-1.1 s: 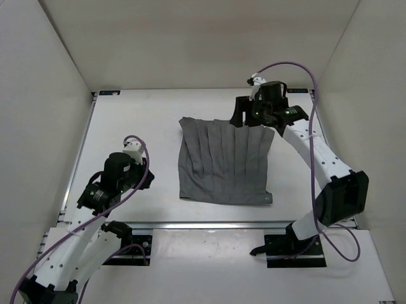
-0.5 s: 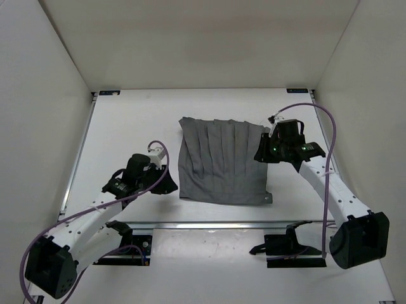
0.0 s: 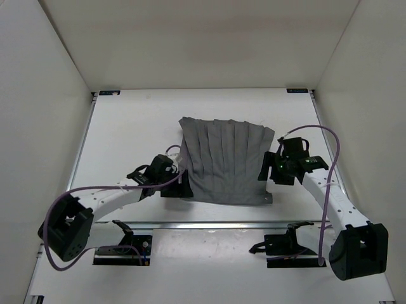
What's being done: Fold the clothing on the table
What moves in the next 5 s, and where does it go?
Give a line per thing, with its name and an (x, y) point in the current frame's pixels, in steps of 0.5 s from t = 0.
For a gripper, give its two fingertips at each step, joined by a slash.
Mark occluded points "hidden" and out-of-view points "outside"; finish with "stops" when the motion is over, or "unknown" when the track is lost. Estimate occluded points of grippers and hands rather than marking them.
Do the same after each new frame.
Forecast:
grey pleated skirt: (225, 161) (225, 161) (221, 159) (216, 157) (211, 157) (202, 161) (202, 168) (203, 173) (202, 175) stops
robot's left gripper: (179, 194)/(194, 195) (178, 192)/(192, 190) (178, 190)/(178, 190) (175, 192)/(175, 192) (172, 132)/(172, 132) (164, 165)/(164, 165) (166, 197)/(166, 197) (165, 198)/(165, 198) (164, 191)/(164, 191) (164, 195)/(164, 195) (164, 197)/(164, 197)
robot's right gripper: (259, 178)/(273, 181) (262, 181)/(278, 184) (257, 188)/(269, 190) (250, 199)/(250, 199) (242, 125)/(242, 125) (240, 161)/(240, 161) (246, 193)/(246, 193) (249, 200)/(249, 200) (244, 201)/(247, 202) (243, 209)/(249, 210) (241, 222)/(244, 223)

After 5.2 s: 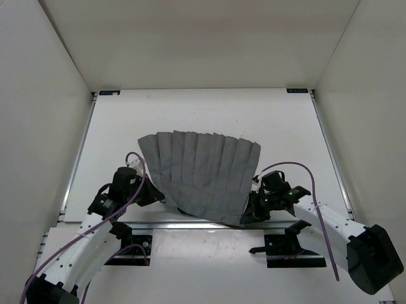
grey pleated skirt: (201, 175) (202, 160) (200, 155) (200, 151) (201, 150) (202, 148) (202, 148) (202, 148) (218, 145) (214, 145) (205, 147)
robot's left gripper: (164, 196)/(164, 196) (162, 174)/(162, 174) (159, 158)/(159, 158) (161, 142)/(161, 142) (156, 130)/(165, 122) (153, 149)/(164, 143) (148, 169)/(159, 162) (154, 162)/(154, 162) (178, 163)/(178, 163) (182, 164)/(182, 164) (180, 167)/(181, 166)
robot's right gripper: (241, 222)/(241, 222) (244, 184)/(244, 184) (250, 167)/(250, 167) (246, 145)/(246, 145) (240, 127)/(244, 129) (248, 147)/(256, 151) (246, 163)/(254, 169) (246, 164)/(247, 165) (265, 146)/(265, 146) (205, 134)/(205, 134) (185, 160)/(185, 160)

